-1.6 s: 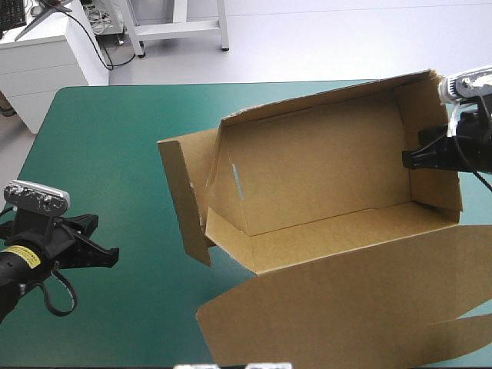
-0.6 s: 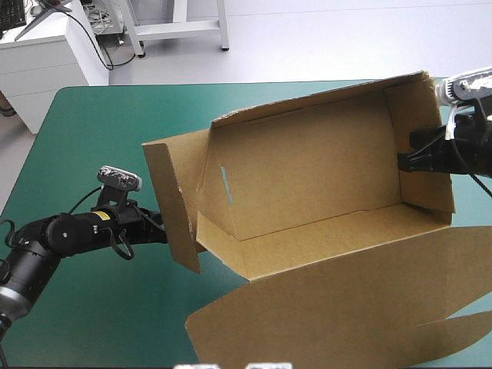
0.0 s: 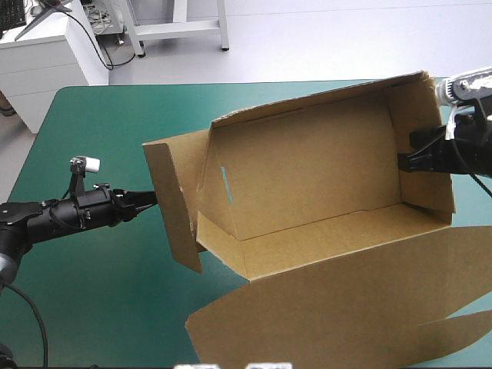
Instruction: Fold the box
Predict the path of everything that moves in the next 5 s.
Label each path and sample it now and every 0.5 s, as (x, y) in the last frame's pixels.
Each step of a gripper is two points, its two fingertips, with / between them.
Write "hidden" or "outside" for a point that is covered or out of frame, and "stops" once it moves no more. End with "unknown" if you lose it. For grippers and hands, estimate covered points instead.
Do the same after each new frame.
brown cardboard box: (331, 228) (330, 224) (329, 221) (331, 213) (316, 209) (295, 206) (276, 203) (280, 199) (278, 218) (278, 246) (273, 251)
left gripper: (174, 193)/(175, 198) (185, 188)/(186, 194) (196, 184)/(197, 190) (208, 171)/(209, 177) (206, 162)/(212, 169) (200, 154)/(212, 163) (195, 147)/(212, 157) (191, 146)/(207, 152) (193, 155)/(206, 158) (200, 176)/(212, 178) (192, 177)/(214, 180)
right gripper: (412, 143)/(421, 140) (409, 140)/(417, 137) (405, 137)/(414, 135) (403, 132)/(412, 130) (384, 129)/(392, 127) (359, 127)/(367, 125) (337, 124)/(345, 123) (344, 123)/(352, 122) (345, 138)/(354, 136) (338, 162)/(347, 160) (327, 170)/(346, 167)

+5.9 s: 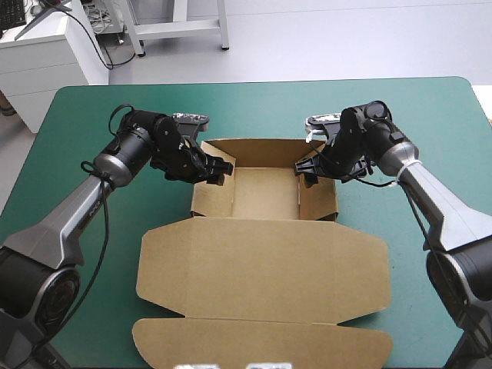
brown cardboard box: (264, 258) (264, 258) (264, 258) (266, 258) (270, 258) (311, 230) (352, 213) (391, 203) (408, 198) stops
left gripper: (177, 178)/(218, 183) (159, 161)/(186, 178) (135, 221)/(153, 247) (117, 287)/(130, 318) (113, 290)/(125, 323) (110, 289)/(123, 323) (108, 288)/(122, 322) (106, 287)/(121, 321) stops
right gripper: (310, 184)/(346, 178) (328, 173)/(365, 167) (327, 175)/(364, 168) (319, 181)/(349, 176) (321, 183)/(333, 180) (355, 147)/(363, 145) (402, 141)/(414, 141) (451, 147)/(468, 149) (472, 141)/(490, 143) (470, 124)/(490, 127) (404, 152)/(437, 151)

